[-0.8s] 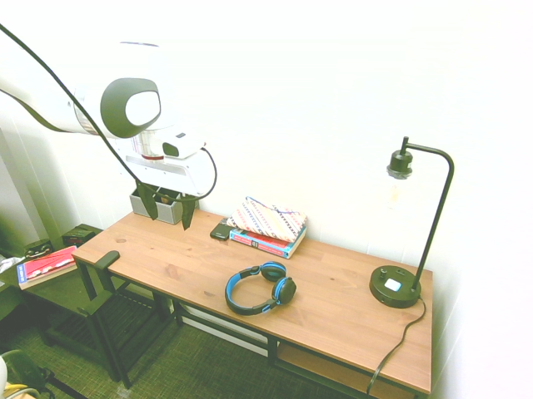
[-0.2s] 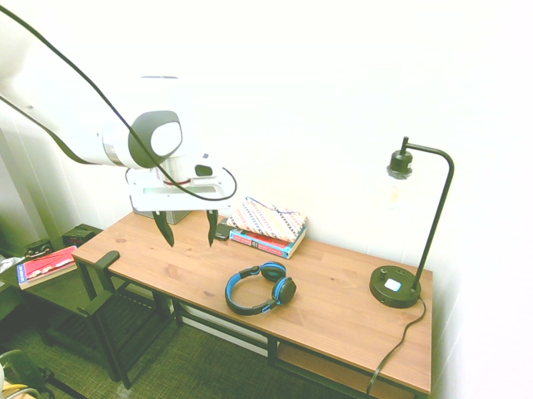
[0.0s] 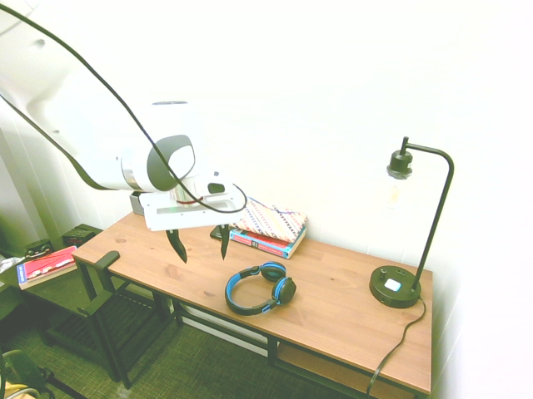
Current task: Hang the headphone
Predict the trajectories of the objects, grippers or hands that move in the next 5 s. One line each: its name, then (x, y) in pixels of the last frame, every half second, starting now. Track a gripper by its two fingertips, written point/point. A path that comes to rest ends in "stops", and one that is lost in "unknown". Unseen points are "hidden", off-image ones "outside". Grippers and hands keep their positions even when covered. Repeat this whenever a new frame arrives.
black and blue headphones: (261, 288) (261, 288) (261, 288) (261, 288) (259, 289) (258, 289) (254, 283) (234, 264) (135, 254) (47, 265) (61, 284)
gripper: (223, 256)/(189, 259) (232, 274)/(198, 277) (240, 284)/(208, 287) (242, 296)/(210, 299) (242, 298)/(211, 301) (236, 301)/(217, 303) (225, 297)/(218, 297) (202, 256)/(201, 256) (111, 239)/(110, 238) (24, 245)/(24, 245) (39, 279)/(38, 278)

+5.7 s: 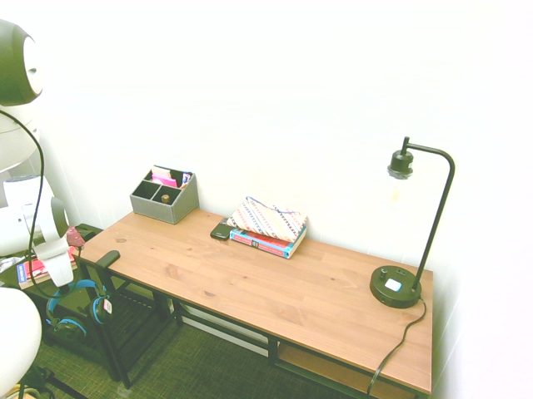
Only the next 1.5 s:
black and blue headphones: (79, 309) (89, 310) (99, 311) (108, 313)
gripper: (66, 289)/(66, 288) (79, 295)/(78, 294) (80, 292)/(77, 286) (103, 245)/(85, 238)

